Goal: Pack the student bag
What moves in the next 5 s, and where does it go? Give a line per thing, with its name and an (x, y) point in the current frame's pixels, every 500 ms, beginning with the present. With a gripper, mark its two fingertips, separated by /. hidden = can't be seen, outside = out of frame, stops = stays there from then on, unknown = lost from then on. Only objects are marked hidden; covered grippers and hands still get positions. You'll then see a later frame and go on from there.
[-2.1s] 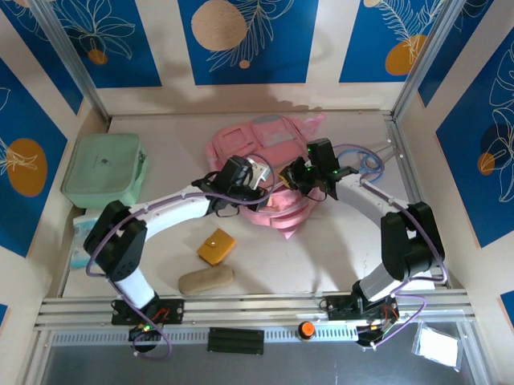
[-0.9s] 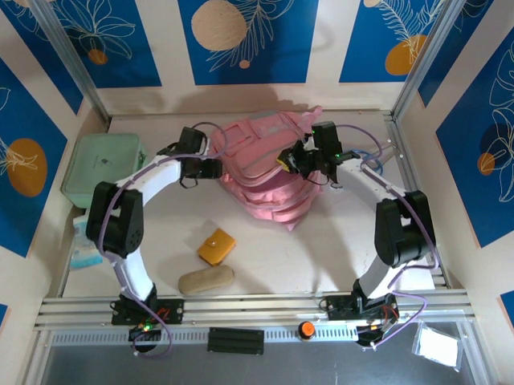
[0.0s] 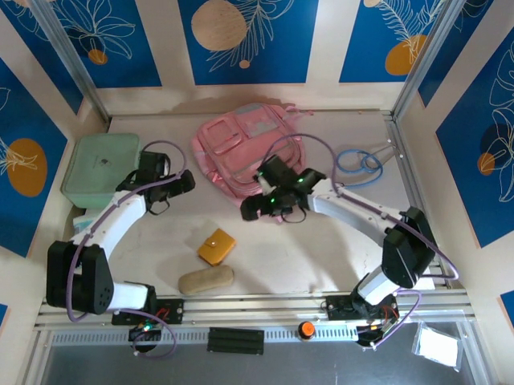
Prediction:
tan glasses case: (206, 280) (206, 280) (206, 280) (227, 266) (238, 258) (250, 250) (259, 245) (270, 238) (286, 223) (297, 211) (305, 202)
yellow wallet: (216, 247) (216, 247) (216, 247) (218, 241) (217, 239) stops
robot's left gripper: (161, 191)/(187, 181) (149, 195)/(175, 183) (147, 197)/(172, 185) (147, 197)/(172, 185) (150, 197)/(175, 185) (150, 197)/(175, 185) (152, 196)/(176, 184) (155, 195)/(178, 183) (173, 187)/(198, 180) (236, 173)/(257, 186) (253, 169)/(264, 183)
robot's right gripper: (249, 213)/(272, 208) (223, 262)/(243, 245) (216, 275)/(234, 257) (237, 261)/(257, 245) (257, 235)/(281, 227) (242, 235)/(269, 227) (257, 247)/(282, 236) (260, 249)/(279, 245) (268, 236)/(284, 233) (305, 201)/(321, 207) (307, 193)/(320, 200)

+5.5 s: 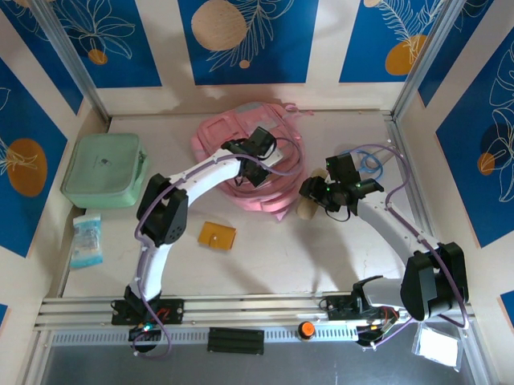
pink backpack: (251, 157) (257, 163) (263, 169) (265, 170) (265, 169) (263, 169) (260, 170) stops
tan glasses case: (312, 193) (300, 180) (288, 167) (276, 159) hidden hidden hidden hidden hidden hidden hidden
robot's left gripper: (257, 173)/(259, 175) (256, 155)/(256, 155) (263, 145)/(263, 145) (262, 143)/(263, 143) (262, 143)/(262, 143) (258, 142)/(259, 142) (265, 152)/(270, 154) (227, 176)/(243, 171) (216, 186)/(221, 180) (221, 183)/(224, 179) (221, 185)/(225, 178)
robot's right gripper: (305, 192)/(319, 199) (302, 189)/(314, 197) (286, 168)/(295, 179) (267, 149)/(278, 166) (265, 161)/(269, 167) (260, 158)/(264, 166) (300, 173)/(307, 184) (308, 173)/(323, 187) (295, 168)/(311, 180) (290, 173)/(307, 184) (275, 175)/(291, 182)

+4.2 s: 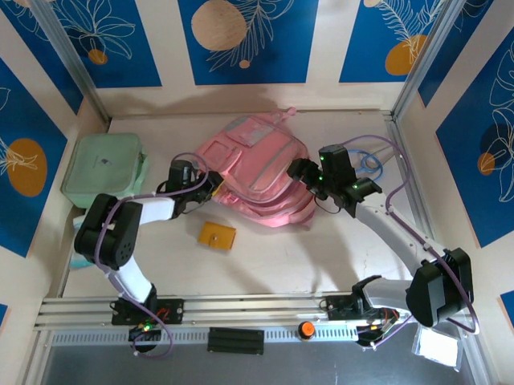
pink backpack: (257, 169) (257, 169) (257, 169) (257, 167) (252, 163) (248, 159) stops
robot's left gripper: (218, 185)/(222, 179) (222, 183)/(225, 178) (223, 183)/(227, 176) (226, 175)/(226, 175) stops
robot's right gripper: (293, 170)/(310, 182) (285, 176)/(301, 185) (271, 175)/(286, 181) (266, 171)/(280, 178) (264, 157)/(279, 163) (278, 160)/(296, 165) (238, 190)/(248, 190) (238, 182)/(246, 182) (243, 184)/(246, 184) (245, 185)/(246, 185) (273, 191)/(273, 191)

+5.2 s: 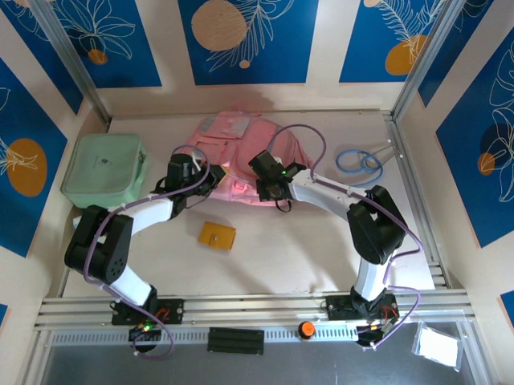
pink backpack: (248, 160) (248, 160) (247, 158) (235, 158) (222, 159) (222, 159) (222, 159) (237, 160) (253, 161) (258, 161) (257, 160)
robot's left gripper: (225, 172)/(225, 172) (225, 174)/(225, 173) (225, 174)/(225, 173) (192, 180)/(200, 171) (202, 189)/(206, 182) (207, 184)/(209, 180) (208, 183)/(208, 183) (209, 182)/(209, 182) (216, 171)/(218, 169) (200, 177)/(209, 169) (223, 186)/(228, 178)
robot's right gripper: (270, 191)/(274, 191) (273, 192)/(273, 192) (290, 184)/(290, 184) (253, 187)/(253, 187) (224, 191)/(225, 191) (224, 191)/(224, 191) (244, 190)/(244, 190) (268, 179)/(268, 179) (272, 195)/(272, 195) (244, 190)/(244, 190) (241, 190)/(241, 190)

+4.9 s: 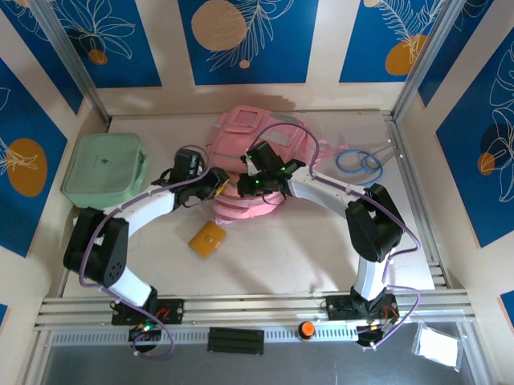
robot's left gripper: (222, 186)/(228, 179) (227, 186)/(231, 179) (227, 182)/(227, 181) (225, 180)/(225, 180) (221, 180)/(221, 180) (221, 180)/(221, 179) (215, 185)/(222, 178) (228, 184)/(236, 177) (238, 177)/(245, 170) stops
robot's right gripper: (241, 190)/(241, 190) (242, 190)/(242, 190) (261, 194)/(262, 194) (275, 190)/(275, 190) (291, 170)/(291, 170) (298, 161)/(305, 161) (287, 164)/(303, 167) (265, 154)/(280, 158) (261, 162)/(276, 164) (261, 181)/(275, 181) (267, 182)/(274, 181)

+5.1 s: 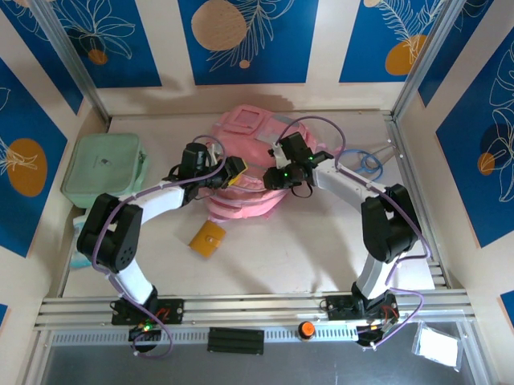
pink backpack: (256, 160) (256, 160) (256, 160) (256, 160) (256, 160) (255, 160) (255, 160) (258, 166) (261, 171) stops
robot's left gripper: (240, 175)/(247, 167) (240, 175)/(247, 167) (241, 175)/(248, 167) (241, 175)/(247, 167) (234, 181)/(245, 176) (246, 183)/(259, 185) (248, 188)/(252, 189) (260, 188)/(260, 189) (277, 188)/(277, 188) (270, 190)/(271, 191) (237, 190)/(237, 190)
robot's right gripper: (268, 183)/(274, 182) (274, 182)/(274, 182) (265, 189)/(266, 189) (250, 192)/(254, 190) (276, 174)/(290, 176) (284, 169)/(296, 174) (283, 169)/(296, 175) (285, 171)/(294, 180) (283, 174)/(288, 183) (285, 178)/(286, 179) (291, 176)/(292, 176)

